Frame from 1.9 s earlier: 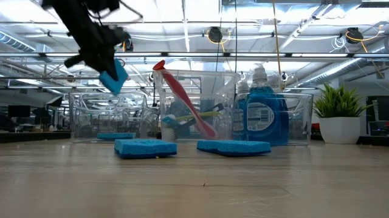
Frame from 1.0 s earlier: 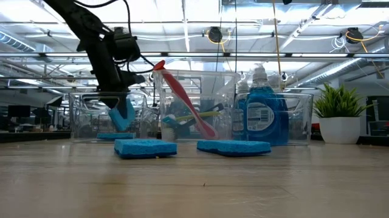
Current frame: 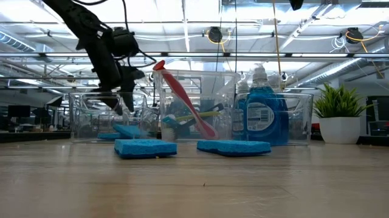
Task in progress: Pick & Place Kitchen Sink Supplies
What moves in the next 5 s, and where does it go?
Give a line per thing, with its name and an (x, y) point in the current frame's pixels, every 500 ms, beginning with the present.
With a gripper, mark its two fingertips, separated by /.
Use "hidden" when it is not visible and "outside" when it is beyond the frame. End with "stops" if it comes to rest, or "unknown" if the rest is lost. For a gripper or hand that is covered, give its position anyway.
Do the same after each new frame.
blue sponge: (233, 148) (233, 148) (233, 148) (233, 148) (233, 148) (233, 148) (233, 148) (233, 148) (233, 148) (235, 148) (243, 130)
robot's left gripper: (123, 114)/(133, 111) (129, 63)/(135, 52) (121, 26)/(120, 10) (118, 12)/outside (114, 7)/outside (113, 9)/outside (110, 15)/outside stops
robot's right gripper: outside outside outside outside (263, 13)/(265, 26) (252, 62)/(260, 71) (241, 85)/(251, 93) (241, 103)/(260, 118) (237, 119)/(253, 130) (248, 159)/(264, 165) (265, 162)/(266, 162)

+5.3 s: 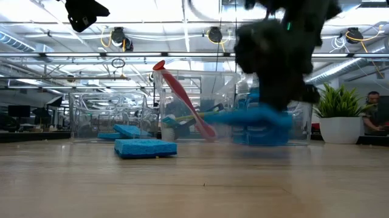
blue sponge: (249, 117) hidden hidden hidden (203, 0) (202, 1) (200, 2) (198, 2) (197, 2) (185, 9) (146, 29)
robot's left gripper: (110, 14)/outside (110, 13)/outside (111, 14)/outside outside outside (179, 1)/outside outside outside (192, 5)/outside (193, 1)/(193, 0) (136, 28)/(136, 28)
robot's right gripper: (267, 125)/(267, 125) outside outside outside outside outside (209, 4)/(209, 4) (206, 1)/(206, 1) (204, 1)/(204, 1) (204, 2)/(205, 3) outside

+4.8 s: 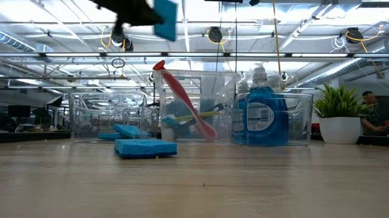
blue sponge: (165, 19) (117, 45) (116, 54) hidden hidden (121, 45) (122, 62) (125, 90) (128, 119) (124, 120) (121, 121)
robot's left gripper: (165, 20)/(165, 20) (108, 44)/(109, 44) (111, 63)/(112, 63) (123, 2)/(123, 1) outside outside (124, 68)/(124, 68) (125, 107)/(125, 106) (125, 116)/(128, 114) (123, 114)/(132, 108) (123, 82)/(131, 72)

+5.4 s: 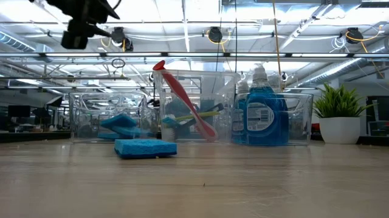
blue sponge: (145, 148) (145, 148) (145, 148) (145, 148) (145, 148) (149, 148) (151, 148) (136, 146) (102, 139) (55, 102) (89, 6)
robot's left gripper: (113, 37)/(119, 20) (102, 36)/(113, 16) (100, 90)/(119, 75) (115, 129)/(137, 114) (120, 136)/(141, 123) (111, 163)/(135, 151) (105, 166)/(129, 155) (95, 168)/(103, 166) (73, 165)/(73, 165) (55, 111)/(55, 111) outside

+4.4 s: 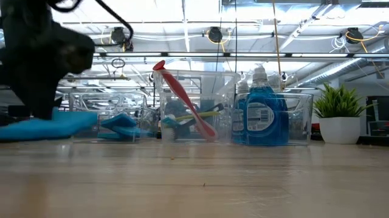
blue sponge: (46, 126) (89, 6) hidden hidden hidden hidden (75, 55) (104, 57) (122, 69) (125, 93) (123, 108)
robot's left gripper: (45, 125)/(45, 125) (91, 27)/(91, 27) outside outside outside outside (65, 61)/(65, 61) (97, 56)/(97, 56) (117, 66)/(117, 66) (116, 89)/(116, 89) (111, 110)/(111, 110)

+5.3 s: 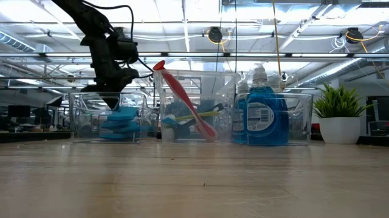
robot's left gripper: (116, 111)/(116, 111) (112, 112)/(119, 109) (110, 72)/(119, 61) (99, 13)/outside outside (78, 9)/outside (71, 14)/outside (77, 23)/(66, 3) (92, 47)/(79, 29) (91, 59)/(80, 46) (90, 57)/(76, 44)
robot's right gripper: outside outside outside outside outside (301, 3)/(297, 15) outside/(311, 4) (316, 3)/(311, 14) (313, 9)/(308, 19) (306, 23)/(304, 31) (325, 17)/(316, 29)

